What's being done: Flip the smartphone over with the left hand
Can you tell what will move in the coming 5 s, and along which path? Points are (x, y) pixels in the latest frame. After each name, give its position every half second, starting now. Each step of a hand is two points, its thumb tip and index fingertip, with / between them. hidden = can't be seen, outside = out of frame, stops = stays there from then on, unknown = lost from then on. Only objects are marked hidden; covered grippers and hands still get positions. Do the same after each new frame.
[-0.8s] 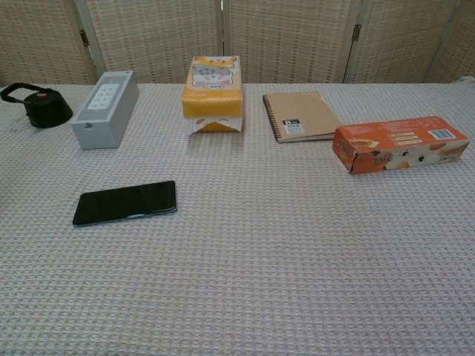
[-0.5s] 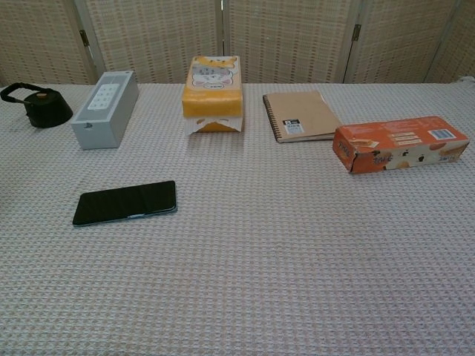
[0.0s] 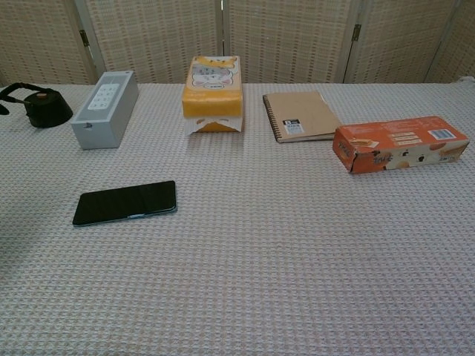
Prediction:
blue smartphone: (126, 202) (126, 202) (126, 202) (125, 201) (124, 198) (124, 198) (124, 198) (130, 197) (146, 192) (172, 176) (155, 166)
left robot hand: (0, 174)/(9, 113) (76, 204)/(116, 143) (111, 223)/(158, 166) (106, 223)/(145, 171) (101, 216)/(135, 166) (118, 216)/(149, 172) (135, 218)/(159, 182) (143, 217)/(165, 182) (155, 211)/(176, 173) (176, 190)/(193, 150) (152, 177)/(157, 135)

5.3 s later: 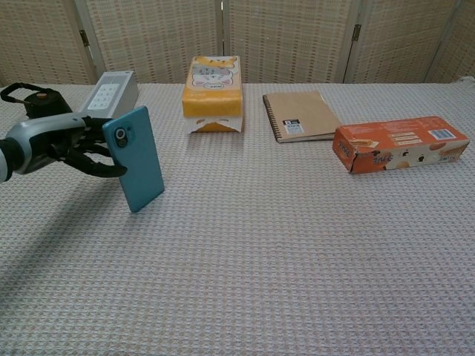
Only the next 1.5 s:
blue smartphone: (137, 160) (119, 179) (119, 187) (120, 188)
left robot hand: (127, 170)/(123, 125) (107, 164)/(116, 124) (64, 154)/(76, 103) outside

